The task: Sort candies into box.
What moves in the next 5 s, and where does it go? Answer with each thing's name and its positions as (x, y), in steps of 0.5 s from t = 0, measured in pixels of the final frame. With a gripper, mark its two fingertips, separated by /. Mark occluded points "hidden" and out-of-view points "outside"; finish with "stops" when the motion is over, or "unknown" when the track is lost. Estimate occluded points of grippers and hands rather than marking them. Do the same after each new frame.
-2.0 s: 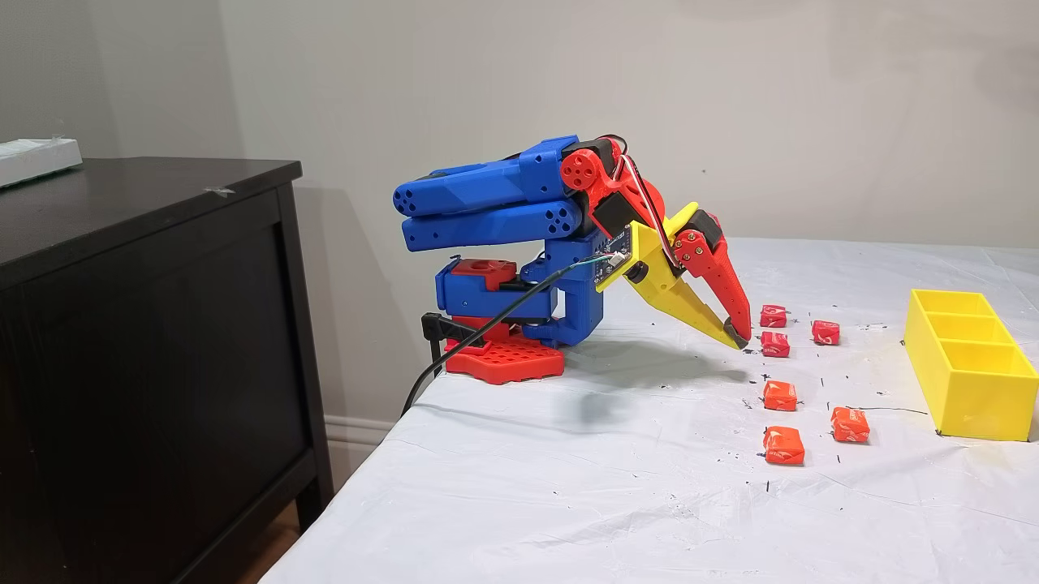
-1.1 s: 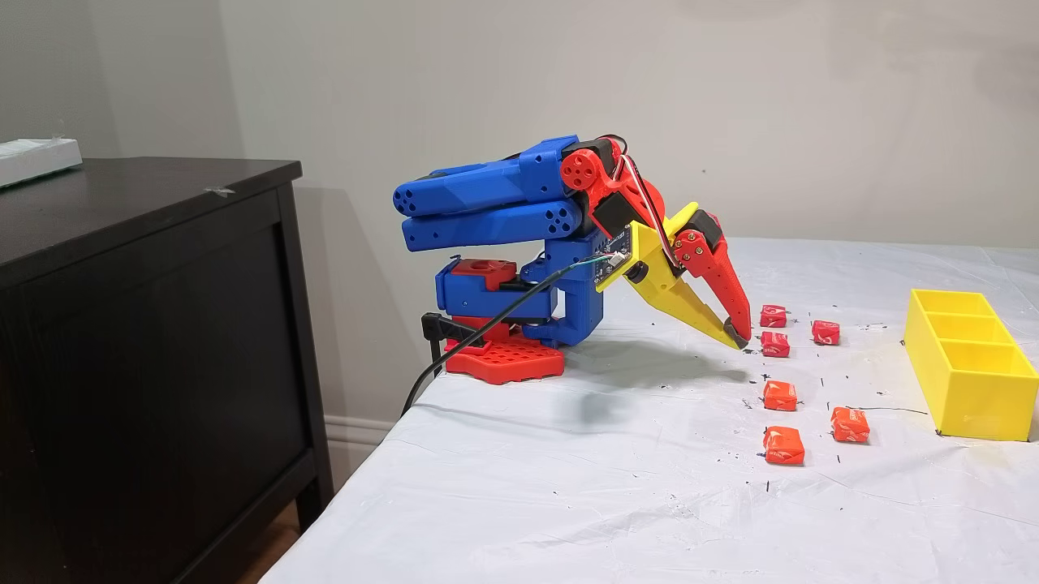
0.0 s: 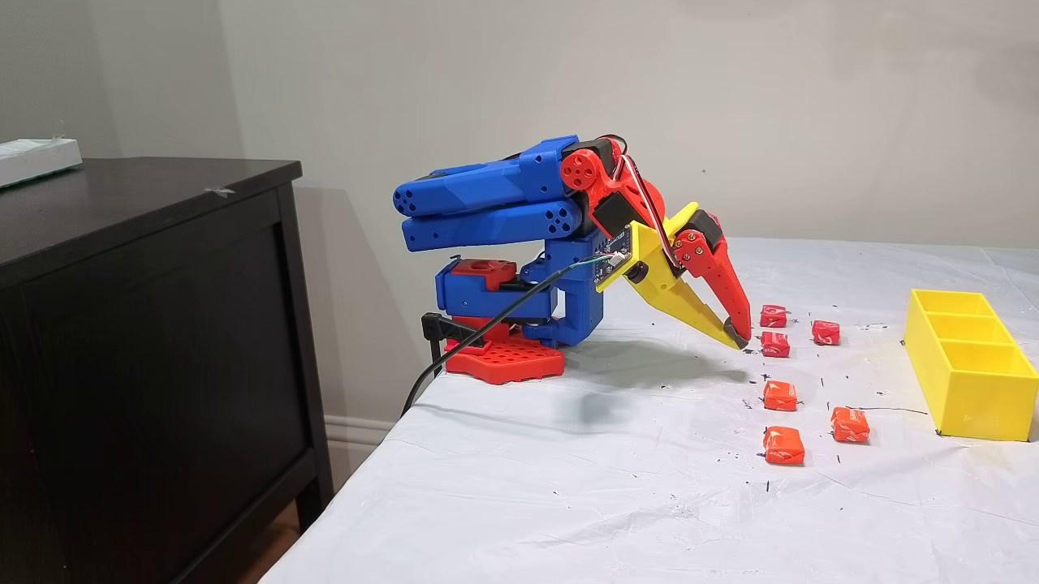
red wrapped candy: (773, 316) (773, 316) (773, 316) (773, 316) (773, 316) (773, 316) (773, 316) (773, 316) (773, 316) (773, 316) (820, 283)
yellow and red gripper: (739, 349)/(745, 344) (737, 346)/(744, 341) (734, 292)/(740, 287) (734, 260)/(742, 255) (742, 260)/(770, 253) (751, 268)/(805, 260) (749, 289)/(821, 281) (747, 313)/(821, 305) (740, 326)/(817, 318) (740, 326)/(800, 321) (795, 294)/(844, 285)

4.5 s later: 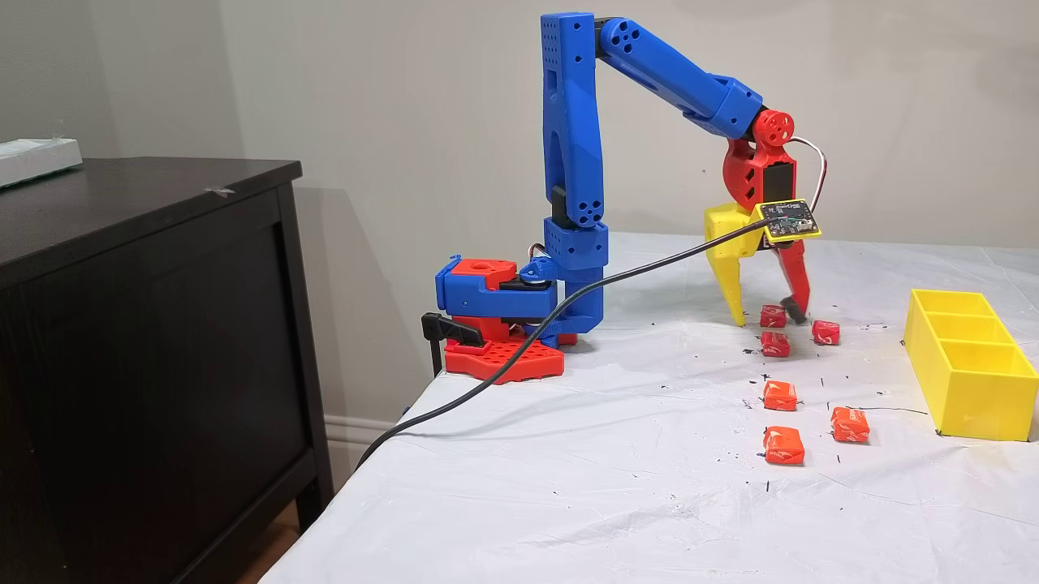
red wrapped candy: (773, 316) (820, 283) (867, 249) (909, 229) (933, 264) (935, 281) (945, 279) (956, 281) (955, 301) hidden hidden
yellow and red gripper: (740, 326)/(800, 321) (795, 294)/(844, 285) (849, 261)/(887, 248) (898, 242)/(927, 226) (924, 277)/(953, 261) (925, 294)/(953, 277) (934, 292)/(963, 276) (943, 290)/(976, 271) (938, 303)/(981, 275) (933, 305)/(1002, 264) (925, 281)/(933, 276)

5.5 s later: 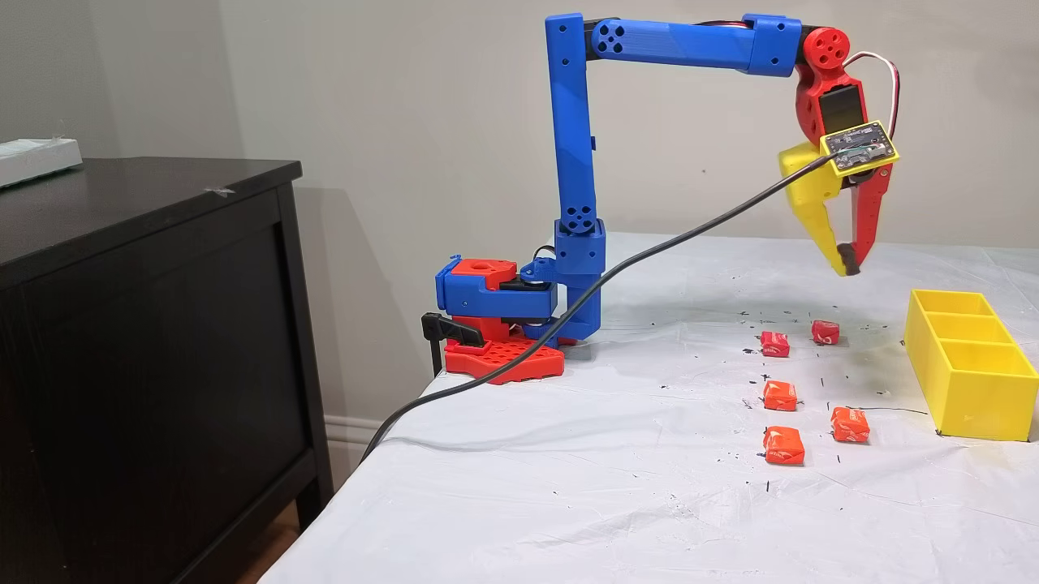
red wrapped candy: (825, 333) (825, 333) (825, 333) (824, 333) (821, 334) (839, 319) (897, 262) (972, 258) (968, 297) (964, 303) hidden
yellow and red gripper: (844, 276)/(854, 273) (817, 300)/(852, 296) (795, 318)/(866, 312) (796, 331)/(858, 325) (801, 338)/(841, 334) (823, 327)/(854, 322) (885, 276)/(913, 263) (959, 273)/(990, 256) (953, 311)/(984, 298) (948, 316)/(981, 303) (947, 315)/(1012, 294)

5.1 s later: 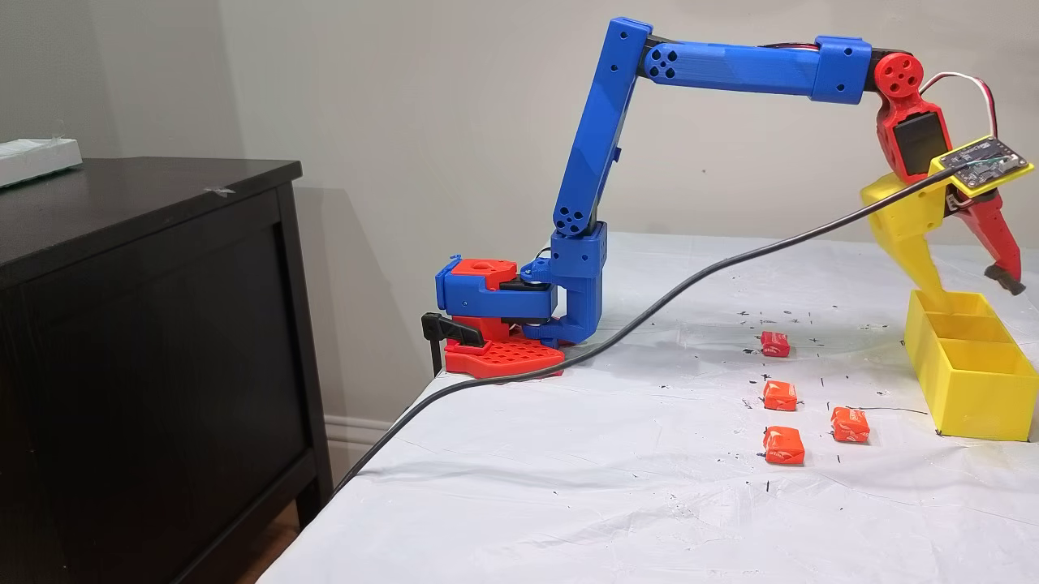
red wrapped candy: (774, 344) (774, 344) (774, 344) (774, 344) (774, 344) (774, 344) (774, 344) (774, 344) (779, 337) (782, 315) (854, 318)
yellow and red gripper: (946, 315)/(1018, 292) (948, 304)/(985, 292) (889, 302)/(901, 299) (789, 310)/(800, 308) (767, 317)/(799, 317) (752, 328)/(825, 326) (750, 340)/(826, 339) (748, 352)/(828, 350) (761, 345)/(820, 343) (765, 324)/(795, 318) (837, 331)/(871, 320)

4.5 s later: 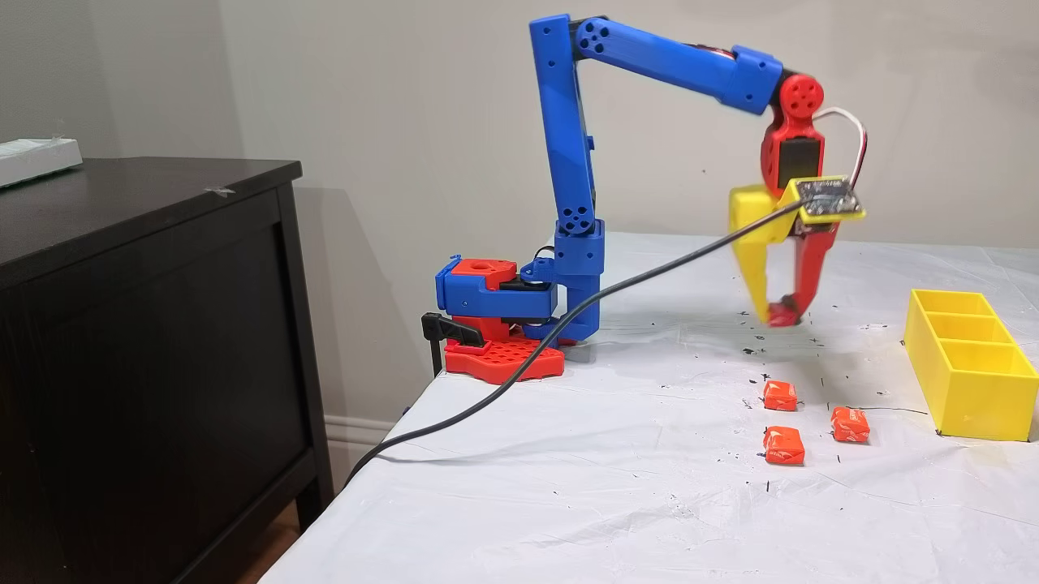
red wrapped candy: (782, 315) (854, 318) (926, 321) (972, 327) (977, 333) hidden hidden hidden hidden hidden hidden
yellow and red gripper: (765, 324)/(795, 318) (837, 331)/(871, 320) (909, 337)/(947, 322) (956, 344)/(995, 327) (955, 348)/(1014, 328) (944, 345)/(1001, 326) (889, 346)/(902, 344) (791, 356)/(807, 356) (776, 365)/(818, 367) (762, 374)/(829, 377) (751, 383)/(835, 387)

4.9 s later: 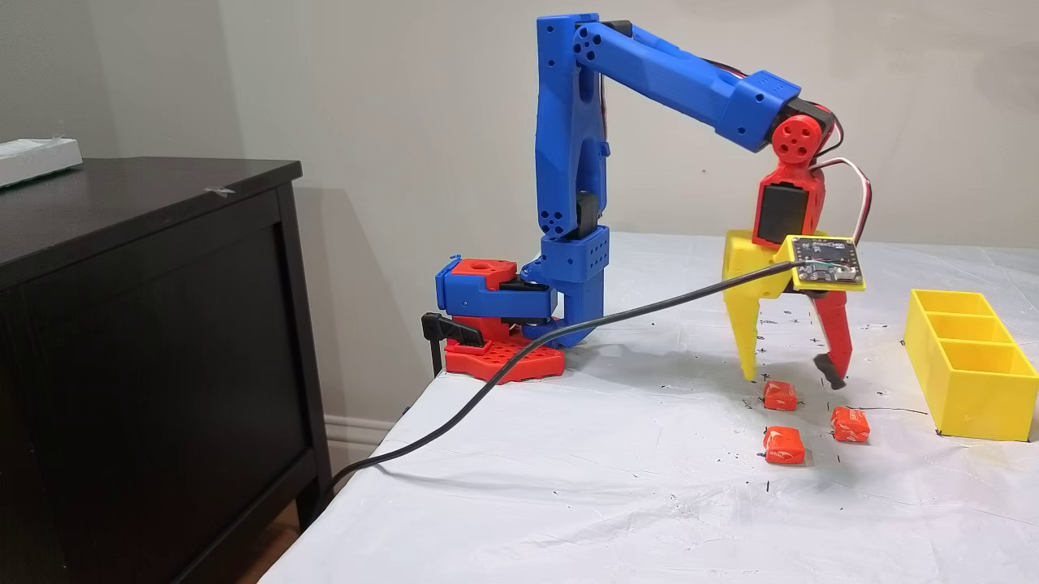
orange wrapped candy: (779, 394) (782, 395) (784, 395) (794, 378) (826, 325) (896, 253) (930, 242) (936, 254) (941, 266) (945, 273) hidden
yellow and red gripper: (750, 381)/(838, 386) (757, 390)/(825, 393) (764, 399)/(811, 400) (776, 387)/(812, 385) (808, 335)/(844, 329) (882, 266)/(914, 251) (917, 255)/(949, 239) (923, 266)/(955, 251) (930, 277)/(961, 262) (931, 287)/(961, 273) (926, 293)/(954, 282)

